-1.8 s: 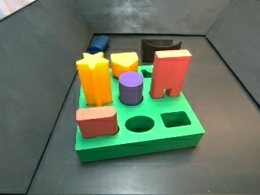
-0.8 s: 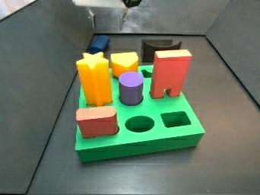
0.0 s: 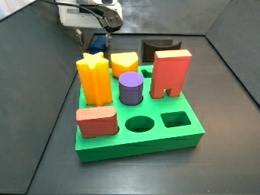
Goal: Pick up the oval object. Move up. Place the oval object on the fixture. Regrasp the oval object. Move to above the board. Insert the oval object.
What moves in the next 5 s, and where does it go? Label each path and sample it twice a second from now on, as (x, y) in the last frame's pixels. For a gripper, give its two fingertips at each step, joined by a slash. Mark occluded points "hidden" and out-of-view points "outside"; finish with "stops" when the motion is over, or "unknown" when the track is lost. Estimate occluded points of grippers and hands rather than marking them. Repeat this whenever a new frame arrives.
blue oval peg: (99, 45) (100, 45) (106, 45) (108, 46) (107, 45) (107, 40) (106, 30) (105, 17) (103, 5) (108, 0) (120, 0)
gripper: (106, 46)/(85, 45) (113, 48)/(92, 47) (119, 52)/(98, 51) (113, 52)/(104, 51) (112, 53)/(103, 52) (112, 48)/(103, 47) (112, 37)/(102, 37) (112, 25)/(101, 24) (110, 9)/(99, 9) (116, 0)/(104, 0) outside/(116, 0)

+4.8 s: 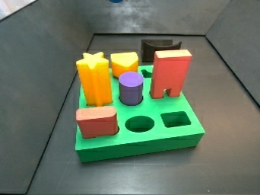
blue oval peg: (116, 0) (126, 0) (137, 0) (146, 0) (154, 0) (161, 6) (161, 23) (160, 40) (161, 46) stops
gripper: outside/(112, 0) outside (144, 1)/(132, 1) (154, 4)/(142, 5) (164, 5)/(151, 6) (172, 5)/(159, 6) (169, 27)/(157, 27) (167, 46)/(157, 45) (168, 47)/(157, 46) (177, 38)/(152, 37) (181, 18)/(155, 18)

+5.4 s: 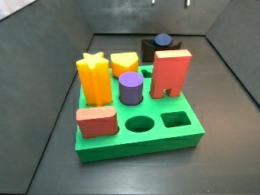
blue oval peg: (161, 46) (161, 46) (161, 46) (161, 46) (161, 46) (161, 46) (161, 46) (161, 46) (161, 46) (161, 46) (159, 40)
gripper: (186, 7)/(157, 6) (187, 2)/outside (185, 2)/outside (184, 0)/outside outside outside (178, 4)/(150, 2) (173, 24)/(148, 24) (171, 40)/(148, 42) (172, 43)/(149, 44) (165, 41)/(155, 41)

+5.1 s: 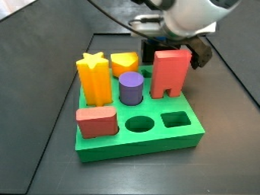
blue oval peg: (158, 38) hidden hidden hidden hidden hidden hidden (131, 6) (142, 38) (144, 82) (142, 96)
gripper: (165, 37)/(154, 38) (161, 17)/(148, 17) outside outside outside outside outside outside (159, 37)/(132, 37) (156, 78)/(133, 79) (154, 89)/(131, 91)

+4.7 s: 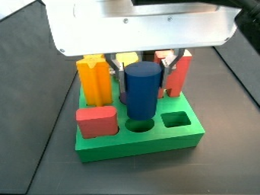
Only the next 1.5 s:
blue oval peg: (142, 91) (142, 99) (144, 102) (137, 110)
gripper: (155, 85)/(132, 87) (154, 93)/(131, 95) (157, 97)/(135, 100) (148, 104)/(127, 107)

